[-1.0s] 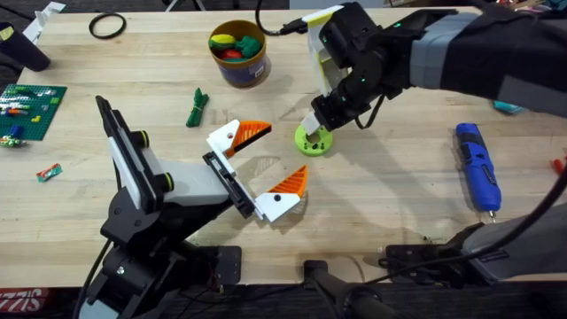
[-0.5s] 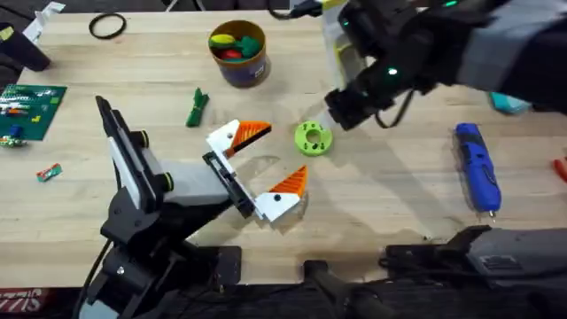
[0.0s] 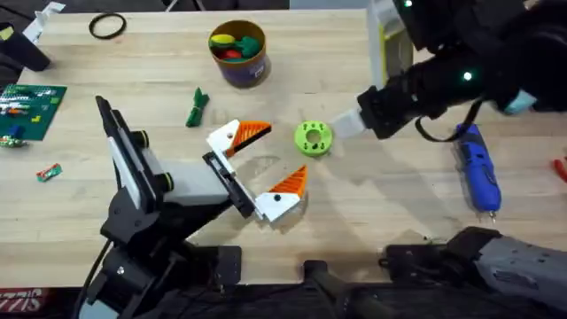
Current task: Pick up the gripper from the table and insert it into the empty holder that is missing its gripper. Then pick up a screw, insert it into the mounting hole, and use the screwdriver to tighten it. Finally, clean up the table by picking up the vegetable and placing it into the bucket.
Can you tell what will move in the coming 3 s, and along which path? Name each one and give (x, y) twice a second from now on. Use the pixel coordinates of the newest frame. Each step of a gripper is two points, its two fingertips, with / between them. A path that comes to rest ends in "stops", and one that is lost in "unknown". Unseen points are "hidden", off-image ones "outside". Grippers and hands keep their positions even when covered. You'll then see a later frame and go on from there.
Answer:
right gripper: (330, 126)/(334, 134) (307, 142)/(312, 150) (292, 152)/(297, 159) (295, 157)/(300, 163) (298, 154)/(304, 160) stops

